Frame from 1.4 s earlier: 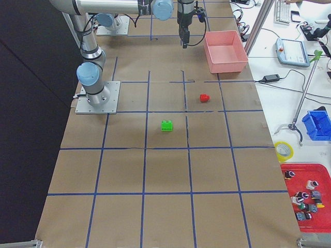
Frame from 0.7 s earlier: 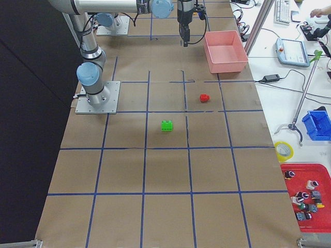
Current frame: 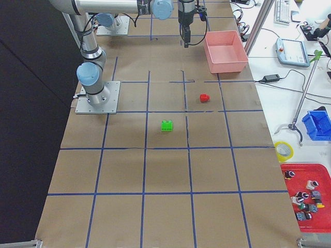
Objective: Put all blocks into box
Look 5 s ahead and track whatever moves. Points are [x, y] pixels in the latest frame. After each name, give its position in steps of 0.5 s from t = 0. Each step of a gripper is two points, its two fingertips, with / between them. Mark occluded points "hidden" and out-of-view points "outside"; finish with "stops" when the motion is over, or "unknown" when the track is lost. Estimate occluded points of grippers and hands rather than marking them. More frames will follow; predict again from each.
robot's left gripper: outside outside outside outside outside outside outside/[168, 5] [171, 5]/[168, 10] [171, 7]/[167, 12] [170, 8]/[168, 12] [172, 5]/[170, 9]
robot's right gripper: [184, 38]/[186, 47] [184, 38]/[186, 47] [184, 42]/[186, 52] [184, 60]/[188, 71] [183, 73]/[187, 86] [175, 86]/[177, 100] [170, 100]/[170, 113] [165, 107]/[164, 120] [164, 115]/[163, 127] [165, 117]/[164, 130] [167, 119]/[167, 132]

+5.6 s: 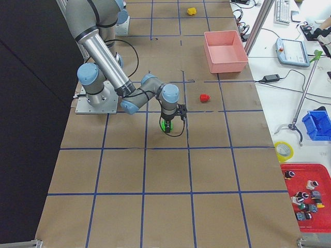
green block: [167, 126] [167, 126] [166, 125] [165, 125] [165, 125] [178, 113] [192, 99] [205, 76] [217, 54] [224, 42] [227, 43]
blue block: hidden hidden hidden hidden [218, 26] [217, 38] [217, 48] stops
robot's left gripper: outside outside outside/[213, 2] [220, 17]/[222, 21] [220, 33]/[222, 37] [221, 37]/[224, 41] [223, 26]/[228, 32] outside/[224, 5] outside outside outside/[199, 2]
robot's right gripper: [166, 119]/[166, 132] [166, 120]/[166, 132] [165, 120]/[165, 132] [162, 122]/[162, 131] [165, 120]/[165, 129] [177, 112]/[179, 120] [189, 96]/[192, 104] [202, 64]/[205, 72] [218, 41]/[222, 48] [221, 40]/[225, 47] [224, 38]/[230, 45]

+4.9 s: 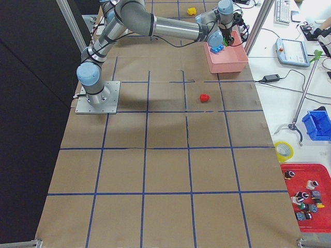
green block: [227, 42] [228, 50] [230, 58] stops
robot's left gripper: outside/[200, 1] [190, 3]/[194, 8] [190, 6]/[194, 11] [190, 7]/[194, 12] [190, 9]/[194, 14] [190, 10]/[193, 14] [191, 10]/[193, 13] outside/[198, 1] outside [219, 7]/[220, 11] [220, 30]/[222, 34]
robot's right gripper: [224, 39]/[229, 45] [223, 36]/[230, 46] [215, 42]/[221, 52] [211, 53]/[218, 63] [208, 71]/[214, 80] [208, 81]/[213, 91] [206, 87]/[209, 98] [201, 90]/[203, 101] [200, 92]/[201, 100] stops

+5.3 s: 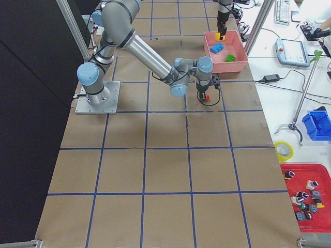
red block: [204, 98] [205, 94] [208, 85] [217, 65] [224, 50] hidden hidden hidden hidden hidden hidden
yellow block: [219, 36] [224, 44] [228, 50] stops
robot's left gripper: [219, 35]/[221, 39] [222, 29]/[225, 36] [218, 9]/[221, 16] outside outside outside stops
robot's right gripper: [200, 95]/[201, 101] [200, 97]/[201, 101] [200, 88]/[201, 92] [210, 67]/[212, 71] [225, 49]/[228, 52] [229, 48]/[232, 51] [225, 45]/[231, 52] [221, 42]/[229, 50] [198, 39]/[204, 50] [179, 39]/[184, 49] [170, 40]/[173, 50]

